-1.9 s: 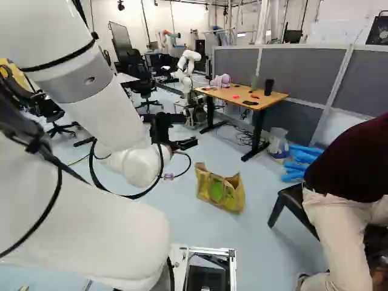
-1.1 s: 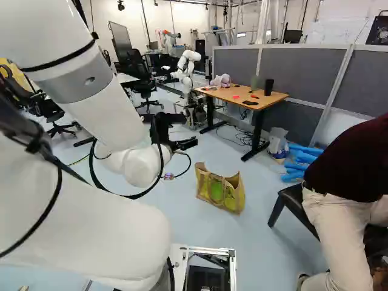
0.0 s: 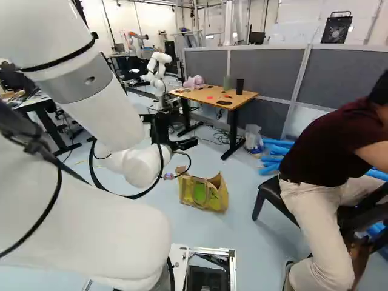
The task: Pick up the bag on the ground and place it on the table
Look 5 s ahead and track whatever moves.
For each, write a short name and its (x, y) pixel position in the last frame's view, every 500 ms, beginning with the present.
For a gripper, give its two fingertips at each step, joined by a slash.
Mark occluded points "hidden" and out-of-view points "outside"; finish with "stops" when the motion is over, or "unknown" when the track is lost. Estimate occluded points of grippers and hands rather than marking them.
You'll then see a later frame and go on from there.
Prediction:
yellow-green tote bag: (203, 191) (202, 194) (200, 199) (198, 206) (197, 211) (197, 214) stops
black robot gripper: (197, 143)/(195, 139) (197, 143)/(195, 139) (197, 143)/(195, 139) (197, 143)/(195, 139) (197, 143)/(195, 139) (198, 143)/(196, 139) (198, 144)/(197, 140) (199, 148)/(198, 144) (199, 152)/(200, 148) (199, 157)/(201, 152) (199, 165)/(201, 159)

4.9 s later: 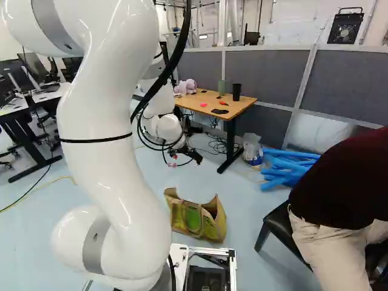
black robot gripper: (199, 164)/(201, 158) (199, 169)/(202, 162) (199, 174)/(202, 168) (197, 181)/(200, 175) (195, 187)/(198, 182) (192, 192)/(195, 189) (189, 196)/(192, 193) (187, 199)/(190, 197) (187, 203)/(190, 200) (188, 206)/(191, 203) (188, 209)/(191, 206)

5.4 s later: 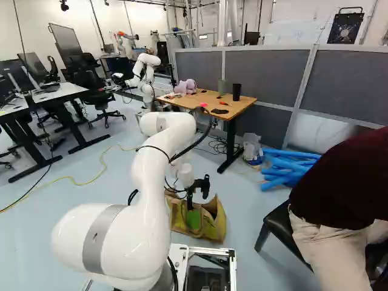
yellow-green tote bag: (196, 216) (196, 216) (196, 216) (196, 216) (196, 214) (196, 211) (196, 207) (196, 203) (195, 200) (194, 196) (194, 192)
black robot gripper: (189, 210)/(192, 208) (189, 213)/(192, 211) (190, 215)/(193, 213) (191, 214)/(193, 213) (192, 209)/(193, 208) (191, 206)/(193, 205) (191, 203)/(193, 202) (191, 199)/(193, 198) (191, 196)/(193, 195) (191, 193)/(194, 191) (192, 189)/(194, 188)

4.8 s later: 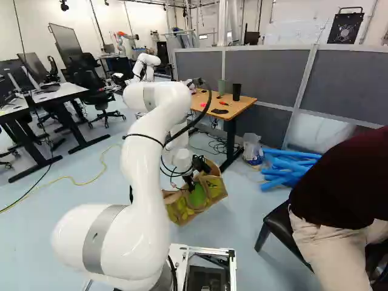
yellow-green tote bag: (194, 193) (193, 190) (192, 186) (192, 181) (191, 177) (190, 173) (190, 169) (189, 164) (188, 160) (186, 157) (184, 155)
black robot gripper: (192, 190)/(194, 189) (192, 187)/(194, 185) (192, 182)/(193, 181) (192, 178)/(193, 177) (191, 175)/(193, 173) (190, 171)/(192, 170) (189, 167)/(191, 165) (188, 162)/(190, 161) (187, 159)/(189, 157) (186, 155)/(188, 153) (184, 151)/(186, 150)

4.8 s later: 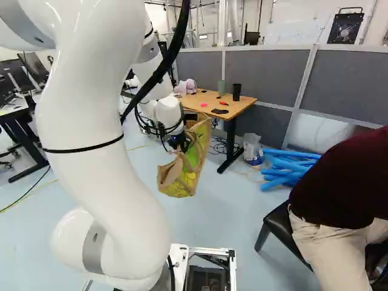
yellow-green tote bag: (185, 156) (182, 153) (180, 150) (178, 147) (175, 143) (172, 138) (169, 133) (167, 127) (164, 121) (161, 116) (161, 115)
black robot gripper: (185, 153)/(187, 152) (183, 149)/(185, 147) (181, 144)/(183, 142) (179, 139)/(181, 137) (177, 133)/(179, 132) (175, 126)/(177, 125) (174, 118)/(175, 117) (172, 111)/(174, 109) (171, 102)/(173, 101) (170, 93)/(172, 92) (170, 92)/(172, 90)

